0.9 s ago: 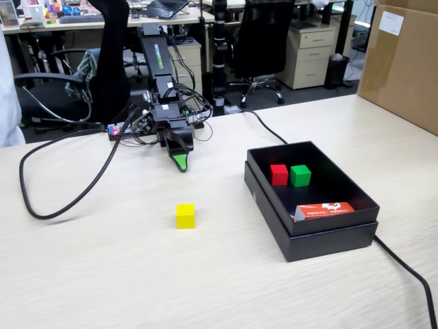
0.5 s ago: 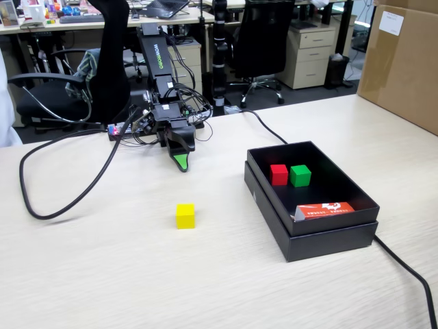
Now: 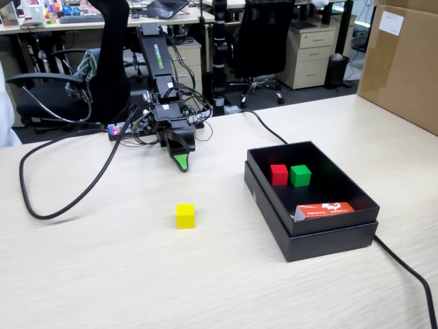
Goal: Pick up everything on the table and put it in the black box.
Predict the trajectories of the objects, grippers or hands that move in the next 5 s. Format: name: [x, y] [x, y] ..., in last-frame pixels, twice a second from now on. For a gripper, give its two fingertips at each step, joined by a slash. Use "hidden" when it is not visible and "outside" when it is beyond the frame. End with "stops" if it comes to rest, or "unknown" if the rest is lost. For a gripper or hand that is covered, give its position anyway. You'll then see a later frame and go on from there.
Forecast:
yellow cube: [185, 216] [185, 216] [185, 216] [185, 216] [185, 213] [244, 154] [291, 171] [298, 193] stops
robot gripper: [184, 171]/[185, 168] [179, 163]/[186, 155] [179, 184]/[182, 191] [180, 201]/[182, 218] [182, 210]/[183, 226] [238, 156]/[248, 162] [285, 174]/[299, 178] [288, 192]/[310, 194] [236, 165]/[250, 161] [185, 138]/[191, 127] [180, 158]/[184, 147]

